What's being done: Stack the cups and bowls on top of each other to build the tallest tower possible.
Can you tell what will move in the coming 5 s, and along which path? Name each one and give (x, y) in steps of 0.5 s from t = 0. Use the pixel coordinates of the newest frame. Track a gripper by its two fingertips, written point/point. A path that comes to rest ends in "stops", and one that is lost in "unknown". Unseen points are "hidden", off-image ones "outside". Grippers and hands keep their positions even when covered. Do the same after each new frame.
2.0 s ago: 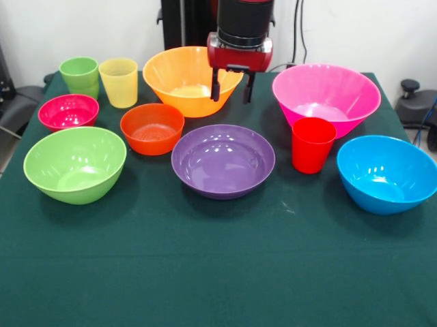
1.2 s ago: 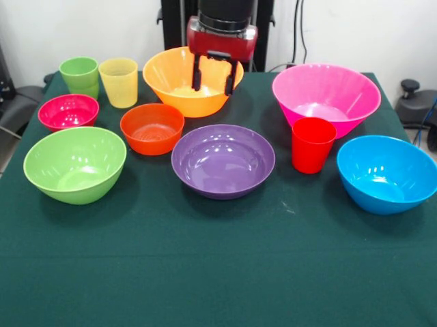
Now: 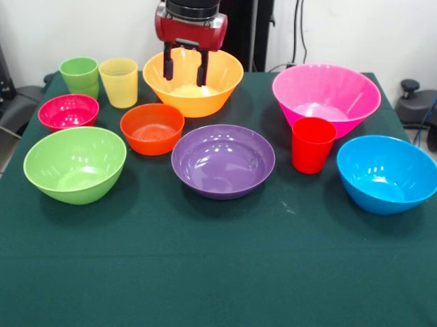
gripper: (199, 86)/(175, 81) (206, 87)/(181, 82) (235, 85)/(211, 82) (249, 80)/(225, 77) (235, 79)/(211, 76) (223, 79)/(200, 75) (225, 79)/(201, 75) (226, 84)/(203, 81) (229, 99)/(206, 96) (228, 107)/(206, 104) (224, 105)/(203, 102)

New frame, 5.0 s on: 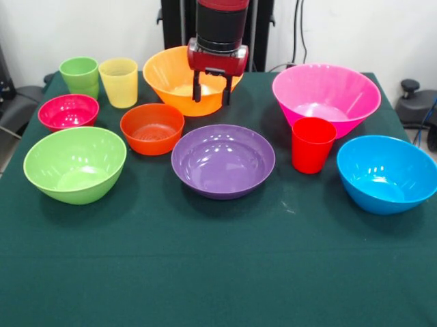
large orange bowl: (193, 80) (193, 80) (193, 79) (193, 79) (193, 79) (193, 79) (191, 78) (189, 77) (186, 76) (181, 74) (178, 73)
gripper: (224, 105)/(203, 102) (220, 91)/(199, 88) (217, 73)/(195, 68) (218, 71)/(197, 66) (224, 84)/(203, 81) (229, 99)/(208, 97) (228, 103)/(209, 100) (226, 103)/(207, 100) (221, 105)/(202, 101) (210, 100)/(205, 99) (208, 97)/(204, 96)

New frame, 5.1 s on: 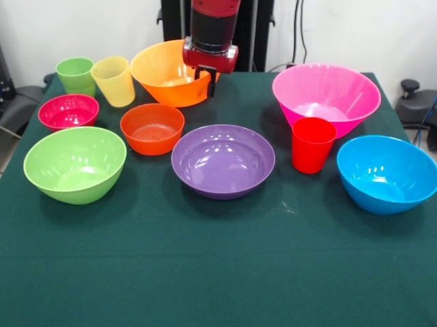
large orange bowl: (178, 73) (178, 72) (176, 69) (170, 65) (163, 68) (167, 69) (173, 70) (182, 72) (186, 72) (183, 71) (176, 67)
yellow cup: (114, 81) (114, 81) (113, 82) (107, 86) (97, 90) (101, 92) (106, 99) (109, 108) stops
small crimson bowl: (69, 115) (69, 115) (69, 115) (68, 116) (58, 119) stops
gripper: (208, 97)/(203, 96) (209, 96)/(204, 95) (210, 91)/(206, 90) (206, 82)/(206, 82) (205, 81)/(205, 81) (208, 84)/(208, 84) (219, 83)/(219, 83) (226, 82)/(226, 82) (231, 83)/(231, 83) (227, 83)/(227, 83) (220, 79)/(220, 79)

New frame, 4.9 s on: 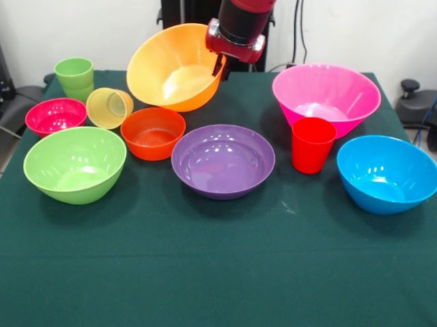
large orange bowl: (177, 67) (175, 67) (174, 66) (171, 65) (160, 65) (155, 67) (158, 70) (166, 73) (170, 75) (182, 88) (180, 85)
small dark orange bowl: (153, 134) (153, 134) (153, 134) (153, 134) (153, 134) (152, 136) (152, 140) (152, 140) (152, 141) (149, 148) (148, 149)
gripper: (222, 80)/(222, 80) (220, 80)/(220, 80) (220, 76)/(220, 76) (217, 77)/(217, 77) (205, 80)/(205, 80) (199, 81)/(199, 81) (202, 85)/(202, 85) (210, 89)/(210, 89) (213, 90)/(213, 90) (227, 102)/(227, 102) (229, 94)/(229, 94)

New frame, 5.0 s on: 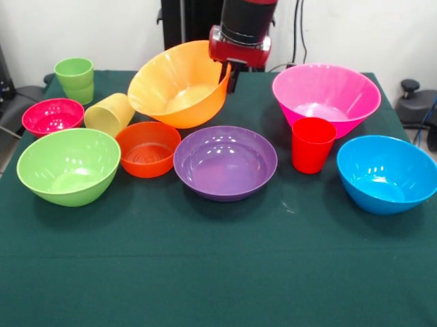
large orange bowl: (180, 84) (180, 74) (182, 66) (187, 64) (178, 58) (174, 56) (174, 56) (174, 62) (171, 76) (176, 89) (190, 97)
gripper: (229, 93)/(229, 93) (229, 79)/(229, 79) (232, 72)/(232, 72) (238, 70)/(238, 70) (232, 63)/(232, 63) (224, 62)/(224, 62) (227, 62)/(227, 62) (227, 68)/(227, 68) (225, 84)/(225, 84) (228, 96)/(228, 96) (246, 104)/(246, 104)

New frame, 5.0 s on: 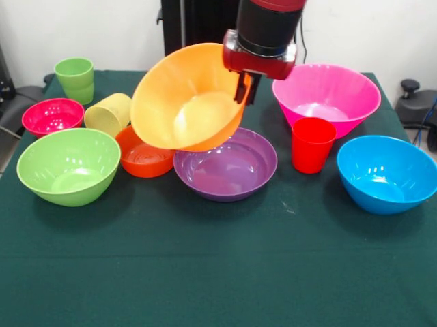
large orange bowl: (190, 97) (215, 104) (216, 104) (212, 104) (206, 104) (203, 104) (191, 101) (186, 99) (198, 98) (203, 98) (200, 101)
gripper: (246, 104)/(246, 104) (270, 109)/(270, 109) (270, 110)/(270, 110) (266, 111)/(266, 111) (260, 111)/(260, 111) (258, 111)/(258, 111) (247, 110)/(247, 110) (240, 108)/(240, 108) (252, 106)/(252, 106) (259, 107)/(259, 107) (256, 108)/(256, 108)

